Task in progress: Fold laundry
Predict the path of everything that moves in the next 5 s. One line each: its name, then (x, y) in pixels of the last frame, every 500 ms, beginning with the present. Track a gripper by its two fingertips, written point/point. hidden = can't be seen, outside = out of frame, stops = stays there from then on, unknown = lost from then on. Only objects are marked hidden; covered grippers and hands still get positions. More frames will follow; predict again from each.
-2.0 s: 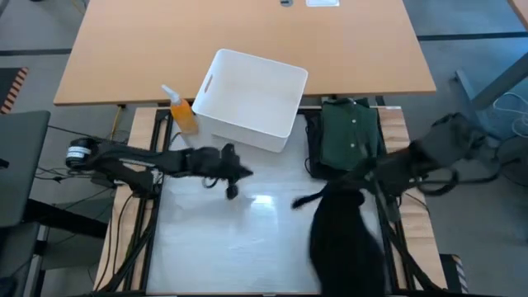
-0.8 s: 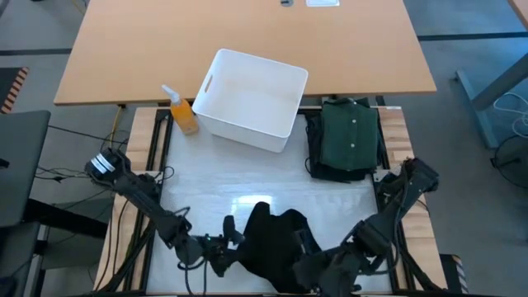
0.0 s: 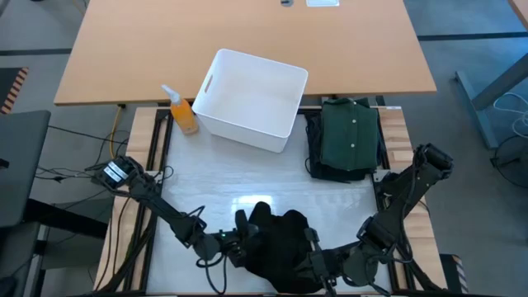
black t-shirt: (280, 250) (280, 250) (280, 252) (270, 245) (254, 232) (237, 219) (244, 223) (257, 232) (271, 240) (264, 244) (264, 248)
left gripper: (271, 238)/(269, 251) (269, 243)/(269, 245) (264, 246)/(264, 248) (251, 234)/(251, 237) (233, 214)/(233, 217) (215, 194)/(215, 196) (211, 201)/(211, 204) (210, 216)/(210, 218) (210, 230)/(210, 233) (220, 239)/(218, 243) (253, 239)/(242, 245)
right gripper: (290, 266)/(294, 276) (291, 270)/(292, 273) (291, 259)/(292, 262) (285, 244)/(287, 248) (275, 226)/(278, 233) (265, 208)/(270, 218) (283, 213)/(287, 222) (309, 224)/(311, 230) (334, 235)/(335, 238) (311, 234)/(312, 240) (309, 240)/(310, 248)

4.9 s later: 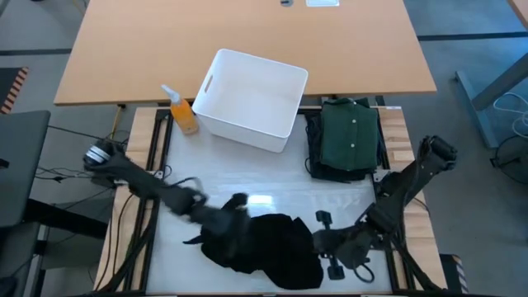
black t-shirt: (264, 248) (264, 248) (264, 248) (256, 209) (248, 170) (248, 157) (262, 181) (270, 196) (271, 197) (266, 201) (251, 208)
left gripper: (251, 242)/(241, 249) (261, 229)/(247, 228) (256, 229)/(253, 229) (225, 181)/(224, 182) (195, 133)/(194, 135) (192, 135)/(192, 138) (231, 212)/(230, 215) (271, 264)/(270, 268) (286, 265)/(285, 268) (279, 257)/(278, 260) (240, 235)/(238, 241)
right gripper: (309, 238)/(309, 247) (313, 245)/(314, 248) (313, 245)/(314, 248) (316, 183)/(316, 186) (320, 121)/(319, 124) (315, 117)/(314, 121) (300, 202)/(300, 206) (283, 257)/(284, 261) (285, 259)/(286, 264) (287, 255)/(289, 262) (292, 243)/(293, 254)

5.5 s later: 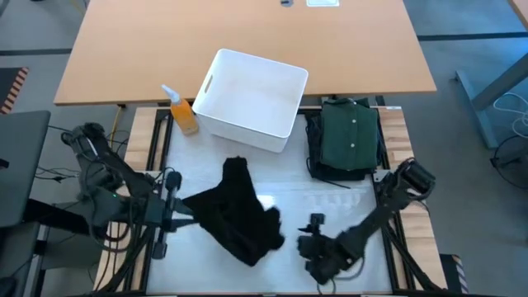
black t-shirt: (236, 214) (233, 219) (243, 221) (252, 223) (250, 196) (239, 183) (232, 251) (236, 230) (236, 207) stops
left gripper: (200, 214)/(199, 221) (200, 213)/(200, 216) (188, 203)/(187, 206) (175, 192)/(175, 196) (160, 163)/(161, 167) (162, 158)/(163, 162) (160, 245)/(159, 248) (167, 196)/(166, 199) (173, 146)/(174, 149) stops
right gripper: (297, 230)/(298, 246) (276, 217)/(277, 229) (293, 213)/(294, 221) (310, 210)/(311, 213) (333, 168)/(333, 172) (318, 162)/(318, 165) (333, 240)/(335, 243) (304, 200)/(305, 203) (287, 161)/(288, 165) (298, 205)/(299, 217) (295, 214)/(296, 228)

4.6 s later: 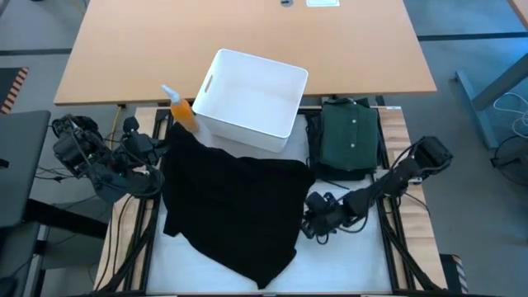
black t-shirt: (236, 209) (236, 209) (236, 210) (236, 210) (236, 210) (236, 210) (236, 210) (239, 209) (249, 208) (259, 207) (263, 205)
left gripper: (174, 145)/(175, 148) (176, 149)/(177, 153) (177, 152)/(177, 155) (177, 154)/(178, 157) (177, 154)/(178, 158) (177, 154)/(178, 158) (177, 154)/(178, 158) (178, 155)/(179, 158) (181, 167)/(182, 170) (186, 187)/(186, 190) (185, 192)/(186, 195)
right gripper: (300, 214)/(301, 228) (294, 214)/(295, 229) (304, 199)/(303, 209) (306, 201)/(304, 211) (308, 199)/(306, 210) (308, 198)/(307, 209) (303, 200)/(302, 212) (304, 206)/(305, 210) (321, 193)/(321, 197) (335, 178)/(334, 181) (342, 187)/(341, 191)

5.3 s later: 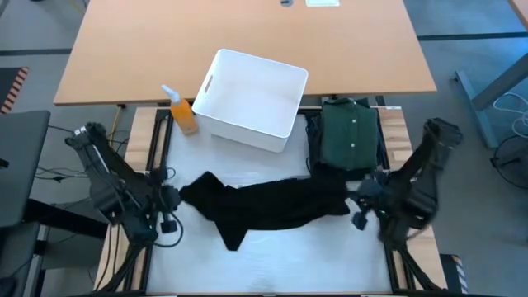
black t-shirt: (266, 204) (264, 207) (264, 207) (264, 199) (266, 191) (265, 201) (265, 203) (265, 204) (265, 204) (265, 214) (275, 245)
left gripper: (185, 195)/(186, 198) (193, 208)/(191, 220) (203, 205)/(202, 212) (201, 195)/(200, 198) (190, 188)/(189, 191) (196, 206)/(194, 208) (197, 213)/(196, 215) (197, 214)/(196, 216) (198, 214)/(196, 216) (186, 221)/(184, 224) (173, 251)/(171, 254)
right gripper: (346, 193)/(346, 196) (335, 204)/(333, 217) (326, 197)/(325, 204) (327, 183)/(327, 187) (340, 177)/(339, 180) (339, 201)/(338, 205) (333, 205)/(332, 215) (310, 196)/(311, 208) (296, 194)/(297, 201) (314, 191)/(314, 194) (342, 211)/(343, 215)

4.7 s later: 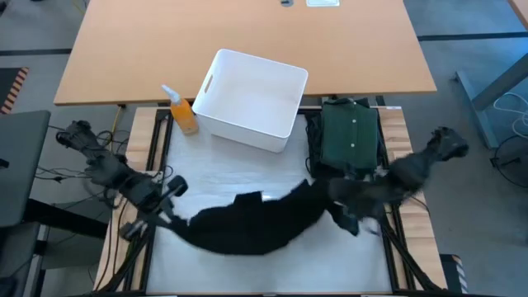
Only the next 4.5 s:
black t-shirt: (266, 220) (281, 261) (267, 206) (258, 194) (256, 198) (252, 207) (253, 210) (264, 226) (272, 248) (273, 248)
left gripper: (177, 225)/(176, 229) (170, 269)/(168, 271) (192, 200)/(192, 203) (200, 176)/(201, 179) (202, 196)/(202, 199) (192, 234)/(192, 237) (186, 233)/(186, 236) stops
right gripper: (326, 187)/(326, 191) (353, 227)/(355, 231) (336, 178)/(336, 182) (317, 175)/(317, 182) (269, 197)/(268, 212) (271, 200)/(272, 213) (277, 214)/(278, 218) (308, 234)/(309, 237) (333, 262)/(334, 266) (332, 278)/(333, 284)

